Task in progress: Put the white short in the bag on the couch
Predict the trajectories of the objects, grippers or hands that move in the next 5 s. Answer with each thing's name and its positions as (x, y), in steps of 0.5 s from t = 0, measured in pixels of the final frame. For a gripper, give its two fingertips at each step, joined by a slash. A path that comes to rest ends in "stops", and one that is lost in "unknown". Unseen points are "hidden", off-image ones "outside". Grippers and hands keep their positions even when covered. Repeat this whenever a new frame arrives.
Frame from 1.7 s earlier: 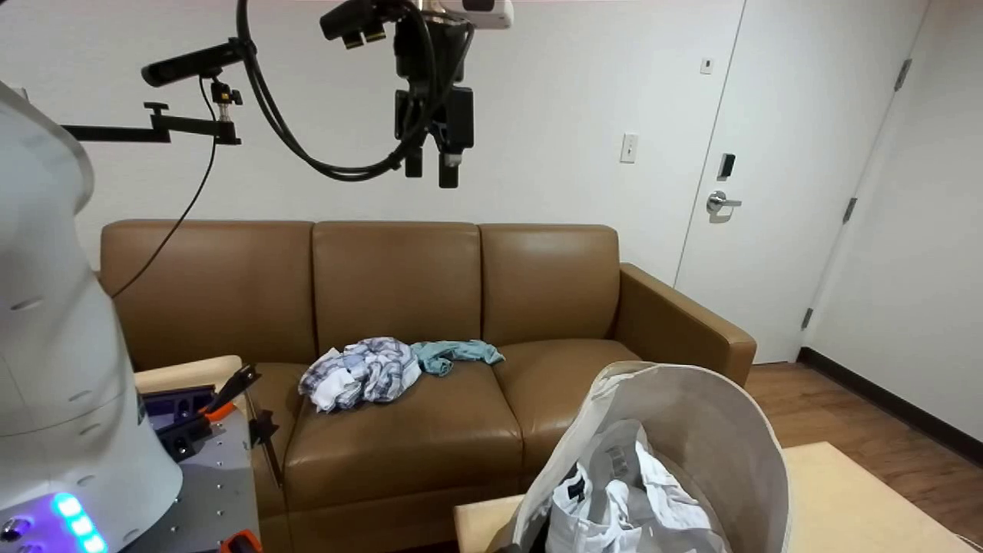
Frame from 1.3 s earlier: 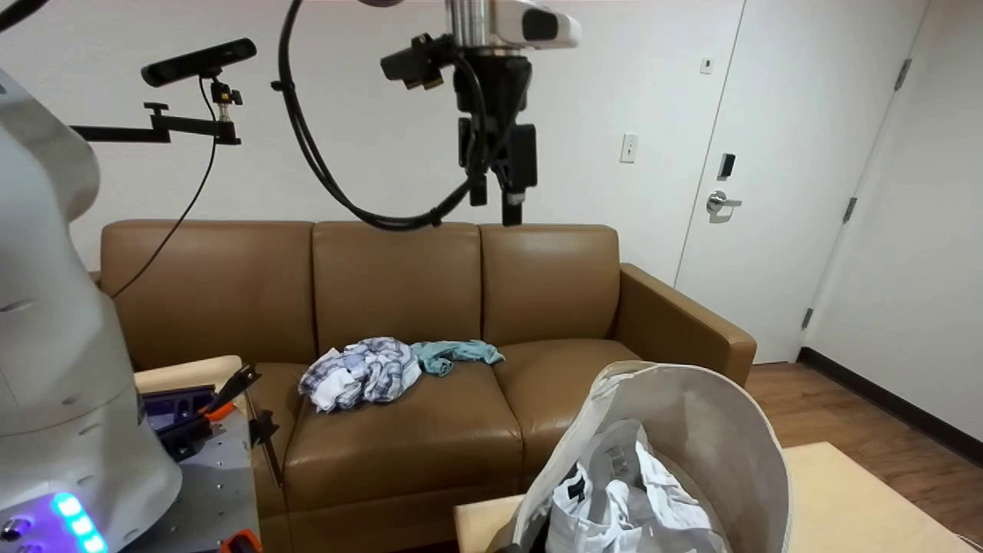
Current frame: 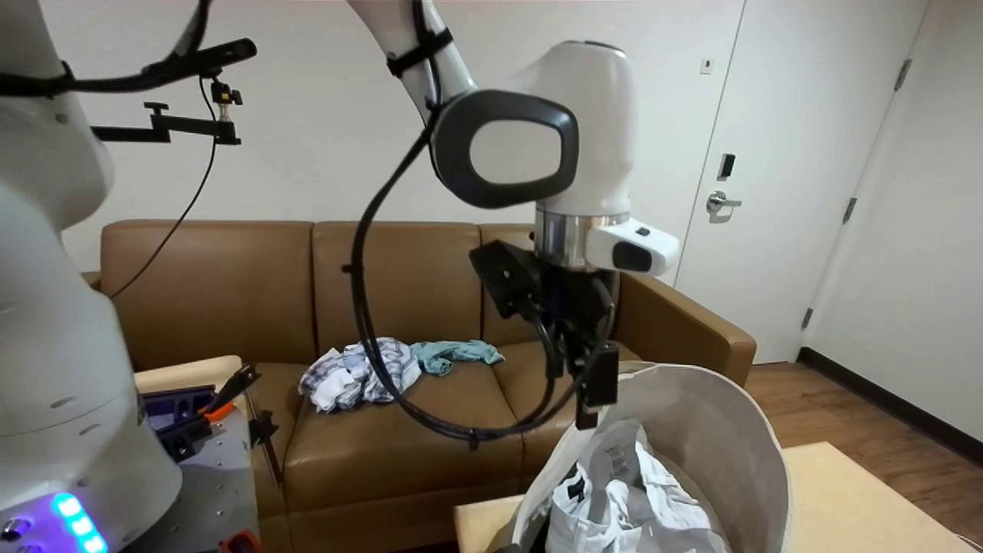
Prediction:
white shorts: (627, 504) (627, 504) (627, 504) hidden hidden (620, 530) (620, 530) (620, 530) (621, 533) (623, 538) (634, 525)
gripper: (583, 423)/(554, 378) (622, 551)/(589, 493) outside/(608, 511) outside/(624, 551) outside outside outside outside outside outside outside

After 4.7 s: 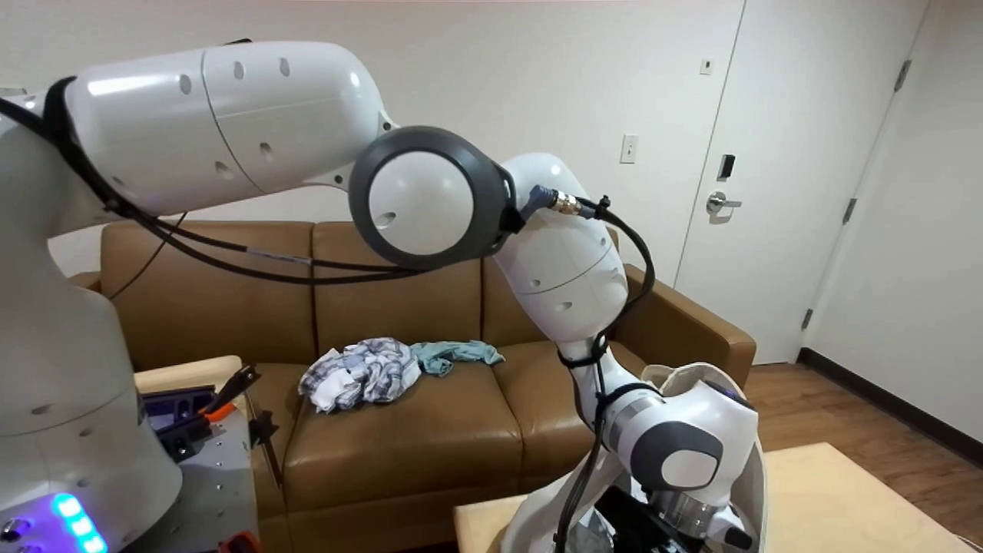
white shorts: (624, 538) (644, 515) (648, 508) (654, 500) (698, 436) (719, 335) (637, 240) (579, 212) (525, 194) (483, 211) (444, 234)
gripper: outside (712, 499)/(706, 495) (721, 451)/(715, 448) (721, 453)/(715, 450) (766, 369)/(760, 368) (758, 227)/(752, 229) (649, 138)/(644, 140) (526, 116)/(523, 118) (516, 120)/(512, 121) (492, 128)/(488, 129) (435, 174)/(432, 175)

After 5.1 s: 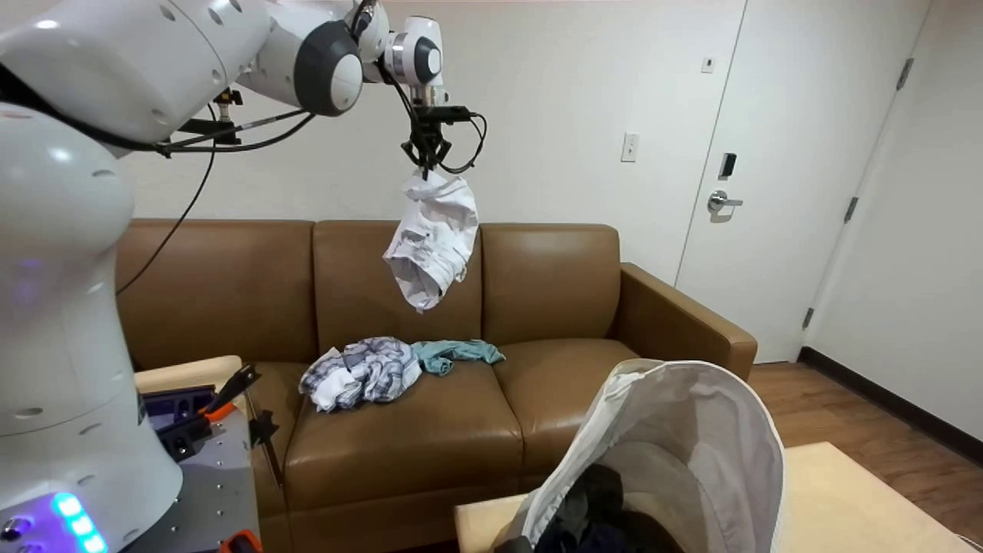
white shorts: (433, 240) (433, 243) (408, 299) (399, 327) (393, 350) stops
gripper: (431, 180)/(428, 180) (431, 181)/(428, 182) (408, 241)/(404, 241) (377, 296)/(373, 296) (371, 305)/(367, 305) (357, 339)/(346, 338) (380, 303)/(355, 298) (419, 281)/(388, 271) (442, 270)/(410, 256) (454, 244)/(421, 230) (467, 245)/(434, 234)

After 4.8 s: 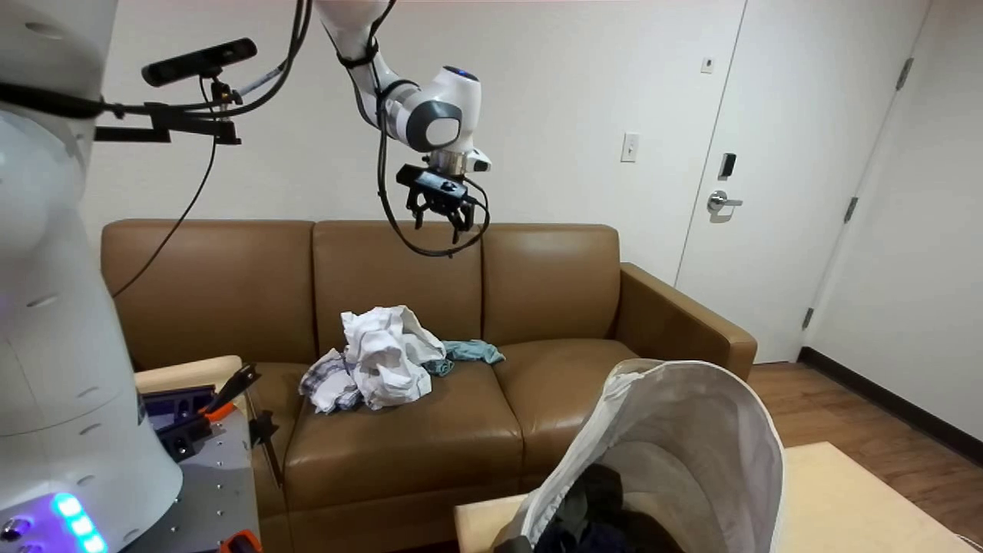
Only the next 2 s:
gripper: (453, 242)/(420, 229) (497, 231)/(463, 222) (496, 213)/(468, 208) stops

